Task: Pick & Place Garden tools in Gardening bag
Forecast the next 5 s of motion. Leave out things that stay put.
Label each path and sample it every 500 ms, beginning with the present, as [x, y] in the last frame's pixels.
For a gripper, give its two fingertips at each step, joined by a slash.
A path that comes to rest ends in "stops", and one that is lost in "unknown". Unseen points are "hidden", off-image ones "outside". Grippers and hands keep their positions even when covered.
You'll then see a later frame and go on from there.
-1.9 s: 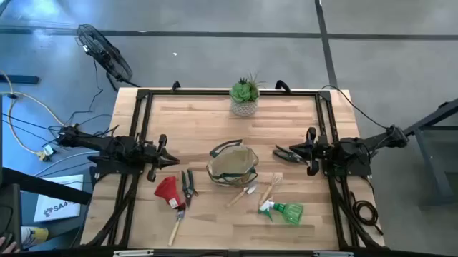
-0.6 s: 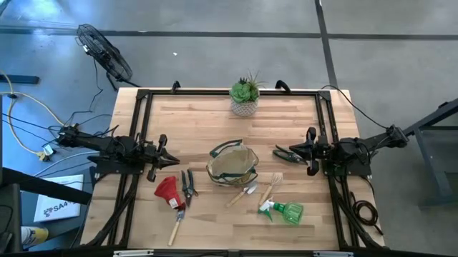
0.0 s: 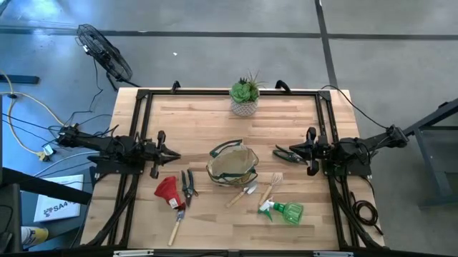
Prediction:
robot's left gripper: [181, 156]/[181, 158] [181, 158]/[180, 159] [180, 162]/[180, 164] [186, 156]/[186, 158] [192, 143]/[193, 154] [191, 134]/[194, 143] [200, 139]/[202, 147] [212, 150]/[214, 157] [218, 142]/[219, 149] [220, 146]/[222, 153] [222, 144]/[223, 152]
robot's right gripper: [289, 148]/[289, 148] [291, 145]/[291, 145] [292, 148]/[292, 148] [287, 153]/[287, 153] [285, 157]/[285, 154] stops

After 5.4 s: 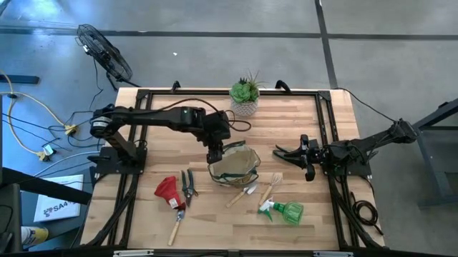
robot's left gripper: [222, 145]/[223, 153] [224, 149]/[225, 157] [223, 151]/[224, 159] [223, 156]/[224, 164] [223, 160]/[223, 161] [223, 152]/[223, 152] [226, 145]/[226, 145] [227, 151]/[227, 151] [221, 152]/[221, 152] stops
robot's right gripper: [284, 159]/[284, 156] [284, 159]/[283, 157] [283, 160]/[283, 157] [283, 160]/[283, 158] [283, 161]/[282, 159] [287, 171]/[286, 168] [272, 188]/[272, 186] [260, 203]/[259, 201] [252, 201]/[251, 196] [247, 202]/[246, 194] [242, 202]/[239, 195]

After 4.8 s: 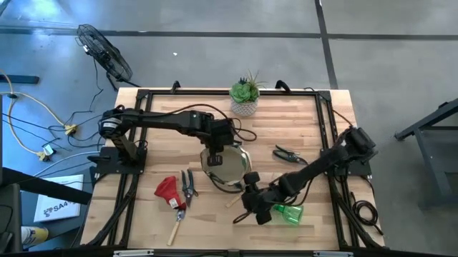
canvas gardening bag: [225, 165] [224, 165] [224, 165] [224, 165] [225, 165] [229, 163] [235, 161] [239, 160] stops
small wooden-handled trowel: [242, 195] [242, 195] hidden hidden hidden hidden [252, 189] [255, 183] [252, 186] [248, 189] [244, 182]
robot's left gripper: [223, 149]/[223, 149] [221, 149]/[221, 149] [222, 149]/[222, 149] [222, 149]/[222, 149] [222, 149]/[222, 149] [225, 149]/[225, 149] [234, 149]/[234, 149] stops
robot's right gripper: [244, 205]/[242, 197] [241, 198]/[239, 191] [244, 200]/[240, 193] [245, 201]/[242, 195] [245, 197]/[244, 195] [244, 189]/[244, 187] [249, 184]/[251, 182] [254, 179]/[256, 177] [247, 187]/[249, 185] [246, 186]/[247, 183] [242, 180]/[244, 177]

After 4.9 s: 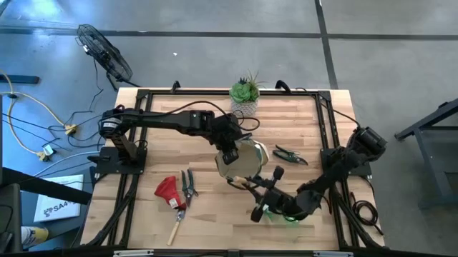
canvas gardening bag: [241, 161] [243, 159] [242, 159] [242, 159] [243, 160] [243, 159] [243, 159] [243, 160] [243, 160] [240, 164] [236, 168]
small wooden-handled trowel: [245, 183] [243, 178] [241, 176] [242, 175] [243, 176] [246, 168] [248, 165] [248, 167] [248, 170] [248, 177] [248, 186]
robot's left gripper: [237, 150]/[237, 150] [238, 150]/[238, 150] [238, 153]/[238, 153] [238, 156]/[238, 156] [238, 155]/[238, 155] [238, 156]/[238, 156] [238, 156]/[238, 156] [238, 156]/[238, 156] [238, 156]/[238, 156] [237, 158]/[237, 158] [231, 160]/[231, 160]
robot's right gripper: [243, 181]/[244, 179] [246, 178]/[247, 175] [246, 175]/[248, 172] [246, 176]/[247, 173] [245, 172]/[247, 169] [250, 165]/[252, 163] [251, 165]/[254, 162] [251, 168]/[255, 163] [249, 171]/[258, 161] [251, 182]/[261, 167] [252, 196]/[261, 178]

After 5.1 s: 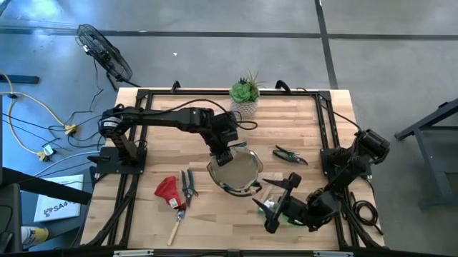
canvas gardening bag: [235, 169] [224, 176] [218, 182] [217, 185] [217, 188] [217, 188] [217, 188] [218, 188] [218, 188] [219, 189] [222, 190]
small wooden-handled trowel: [248, 188] [233, 196] [225, 202] [220, 206] [217, 208] [219, 209] [220, 209] [220, 209] [220, 209] [224, 210] [228, 210]
robot's left gripper: [229, 161]/[229, 161] [218, 165]/[218, 165] [210, 170]/[210, 170] [215, 172]/[215, 172] [214, 175]/[214, 175] [214, 175]/[214, 175] [214, 175]/[214, 175] [216, 175]/[216, 175] [216, 175]/[216, 175] [217, 176]/[217, 176] [219, 178]/[219, 178]
robot's right gripper: [254, 198]/[263, 180] [262, 192]/[273, 177] [262, 192]/[273, 177] [262, 192]/[273, 178] [263, 197]/[273, 181] [279, 219]/[284, 205] [278, 209]/[285, 194] [257, 172]/[266, 158] [289, 90]/[299, 80] [316, 106]/[321, 99] [292, 164]/[294, 156]

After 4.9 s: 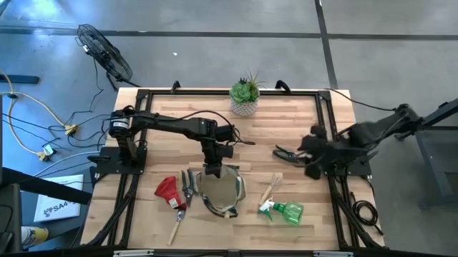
small wooden-handled trowel: [228, 211] [232, 209] [233, 210] [233, 210] [232, 212] [232, 212] [232, 212] [233, 212] [234, 212] [234, 212] [237, 214]
green spray bottle: [283, 211] [283, 211] [283, 211] [285, 211] [290, 211] [296, 210] [289, 202] [261, 192] [239, 190] [233, 194] [234, 198]
robot's right gripper: [295, 159]/[296, 151] [285, 191]/[287, 180] [280, 209]/[281, 199] [279, 208]/[280, 197] [285, 215]/[286, 204] [285, 209]/[285, 204] [293, 206]/[295, 201] [247, 186]/[246, 179] [230, 190]/[228, 183] [226, 195]/[224, 188] [226, 199]/[224, 192]

